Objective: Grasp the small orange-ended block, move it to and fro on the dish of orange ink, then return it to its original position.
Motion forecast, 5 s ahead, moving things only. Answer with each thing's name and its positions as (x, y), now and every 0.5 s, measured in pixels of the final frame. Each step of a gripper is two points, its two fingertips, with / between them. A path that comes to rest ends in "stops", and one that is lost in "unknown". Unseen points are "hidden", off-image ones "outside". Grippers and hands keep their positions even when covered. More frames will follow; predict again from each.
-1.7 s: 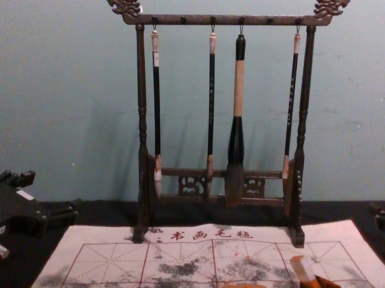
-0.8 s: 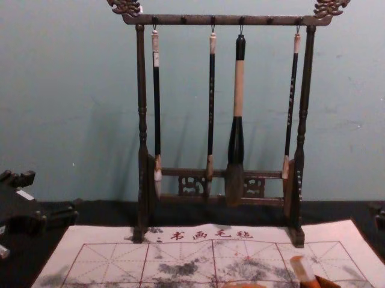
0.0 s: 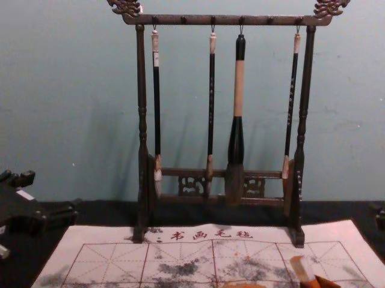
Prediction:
robot's right gripper: (374, 207)/outside (365, 197)/outside (330, 203)/(367, 174) (300, 248)/(332, 215) (289, 262)/(321, 231) (284, 270)/(315, 240) (278, 271)/(309, 242) (275, 276)/(305, 246) (274, 276)/(305, 246) (277, 272)/(301, 249) (286, 264)/(295, 255)

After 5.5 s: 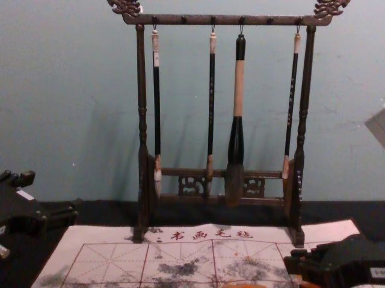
small orange-ended block: (307, 281) (314, 276) (318, 260) (315, 237) (286, 225) (264, 252) (252, 268) (240, 284) (234, 284) (245, 274) (253, 279)
robot's right gripper: (290, 261)/(294, 258) (294, 259)/(298, 255) (304, 236)/(307, 233) (302, 202)/(306, 200) (274, 193)/(277, 190) (253, 220)/(257, 217) (241, 242)/(244, 238) (228, 262)/(232, 258) (222, 258)/(225, 254) (233, 246)/(237, 243) (243, 252)/(247, 248)

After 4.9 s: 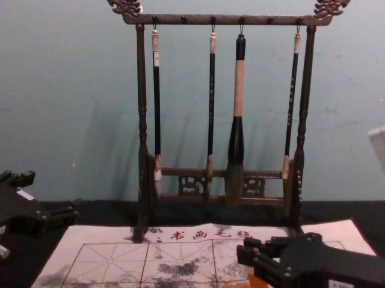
small orange-ended block: (256, 276) (240, 285) (227, 281) (239, 271) (253, 277) (248, 281) (234, 279) (250, 273) (256, 280) (257, 282) (257, 279)
robot's right gripper: (243, 250)/(247, 246) (227, 264)/(231, 260) (212, 255)/(216, 251) (225, 241)/(228, 237) (244, 249)/(247, 245) (230, 265)/(234, 261) (215, 254)/(219, 250) (235, 246)/(239, 242) (248, 255)/(251, 252) (231, 263)/(234, 259) (219, 258)/(222, 254)

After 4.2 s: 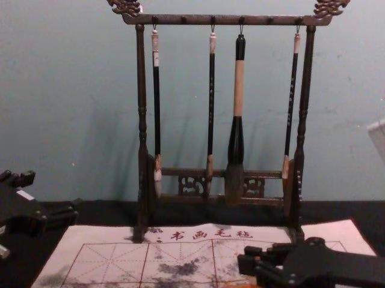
small orange-ended block: (257, 284) (257, 281) (256, 278) (256, 275) (250, 274) (258, 250) (308, 231) (344, 239) (343, 253) (333, 261) (327, 269)
robot's right gripper: (243, 260)/(247, 256) (222, 264)/(225, 260) (225, 250)/(229, 246) (243, 250)/(246, 246) (237, 248)/(240, 245) (250, 220)/(253, 217) (299, 197)/(303, 194) (342, 203)/(346, 200) (337, 223)/(341, 220) (326, 230)/(330, 227) (319, 240)/(322, 238)

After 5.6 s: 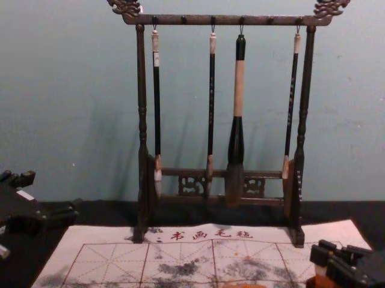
robot's right gripper: (317, 250)/(321, 247) (316, 254)/(320, 251) (317, 256)/(321, 254) (317, 256)/(321, 253) (311, 258)/(323, 250) (302, 263)/(329, 244) (299, 263)/(333, 239) (335, 183)/(384, 165) (377, 238)/outside stops

